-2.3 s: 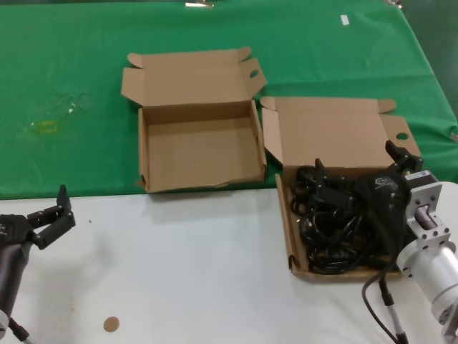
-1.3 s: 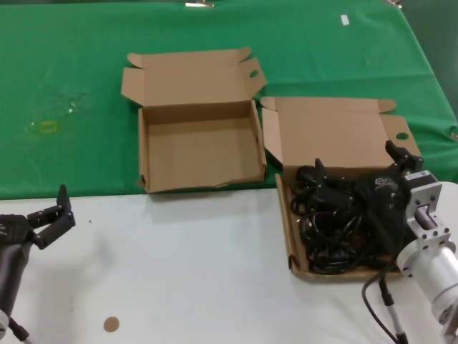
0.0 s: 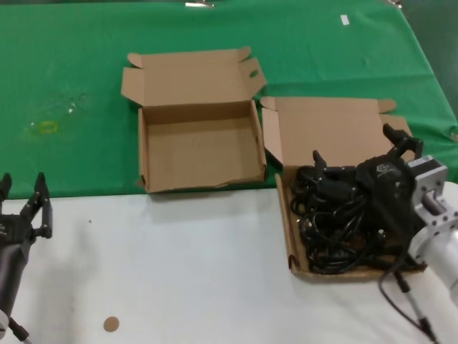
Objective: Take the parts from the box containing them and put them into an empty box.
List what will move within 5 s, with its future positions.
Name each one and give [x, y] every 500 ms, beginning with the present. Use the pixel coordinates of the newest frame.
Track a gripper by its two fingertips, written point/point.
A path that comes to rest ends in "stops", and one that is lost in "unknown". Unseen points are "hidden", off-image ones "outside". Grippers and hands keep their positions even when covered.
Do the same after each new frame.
bundled black power cord: [347, 218] [347, 218] [347, 218] [347, 218] [347, 218] [347, 216] [346, 209] [335, 179] [311, 153] [238, 140] [190, 139]
robot's left gripper: [8, 181]/[45, 179] [21, 178]/[34, 178] [25, 178]/[30, 178] stops
robot's right gripper: [319, 155]/[386, 129] [319, 177]/[367, 119] [359, 229]/[365, 155] [381, 234]/[367, 166] [377, 231]/[361, 173] [370, 223]/[360, 187] [366, 211]/[362, 195] [365, 197]/[362, 184] [327, 152]/[325, 139] [254, 136]/[252, 123] [207, 141]/[205, 129]

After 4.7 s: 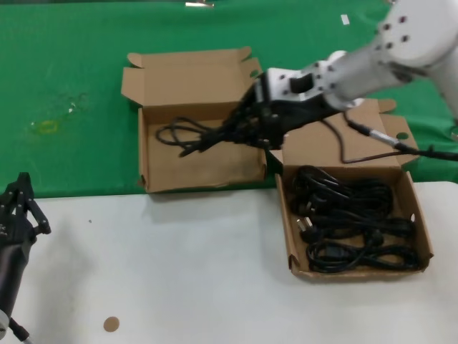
bundled black power cord: [208, 135] [191, 137] [192, 140] [189, 157] stops
robot's left gripper: [25, 178]/[30, 178] [25, 178]/[30, 178] [25, 178]/[30, 178] [25, 178]/[30, 178] [25, 178]/[30, 178] [20, 179]/[34, 178] [6, 182]/[47, 179] outside/[59, 183] outside/[64, 186] stops
robot's right gripper: [230, 137]/[228, 124] [202, 140]/[200, 128] [204, 133]/[202, 119] [203, 135]/[199, 110] [207, 142]/[199, 91] [192, 154]/[193, 91] [185, 159]/[206, 96] [204, 157]/[244, 105] [247, 157]/[302, 120] [306, 162]/[371, 141] [319, 163]/[387, 146]

